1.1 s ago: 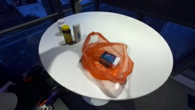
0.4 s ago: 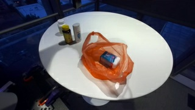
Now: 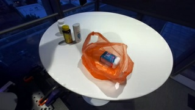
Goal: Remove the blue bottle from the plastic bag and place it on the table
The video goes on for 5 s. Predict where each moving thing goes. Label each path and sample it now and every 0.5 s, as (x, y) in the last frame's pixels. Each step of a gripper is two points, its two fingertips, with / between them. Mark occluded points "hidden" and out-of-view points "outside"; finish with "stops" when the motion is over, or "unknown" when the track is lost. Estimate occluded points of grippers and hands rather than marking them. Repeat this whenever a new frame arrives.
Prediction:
gripper: (83, 6)/outside (93, 26)/(77, 18) (99, 42)/(89, 30) (98, 44)/(90, 32) (98, 53)/(91, 40) (104, 57)/(99, 44) (109, 60)/(106, 47) (112, 63)/(109, 51) (111, 64)/(108, 52) (111, 64)/(110, 52) (112, 64)/(111, 52)

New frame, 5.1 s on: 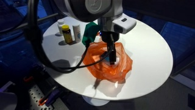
blue bottle with white cap: (110, 60) (111, 57) (113, 54) (112, 43) (109, 31) (102, 22) (101, 22) (94, 26) (89, 33) (87, 40) (87, 43)
orange plastic bag: (107, 60) (109, 59) (110, 58) stops
gripper: (112, 64)/(110, 52) (111, 63)/(110, 55) (113, 58)/(112, 51) (111, 48)/(109, 41) (110, 33)/(107, 27) (103, 24)/(99, 18) (102, 26)/(99, 20) (96, 28)/(92, 23) (90, 36)/(86, 30) (88, 44)/(84, 37) (89, 43)/(83, 34)

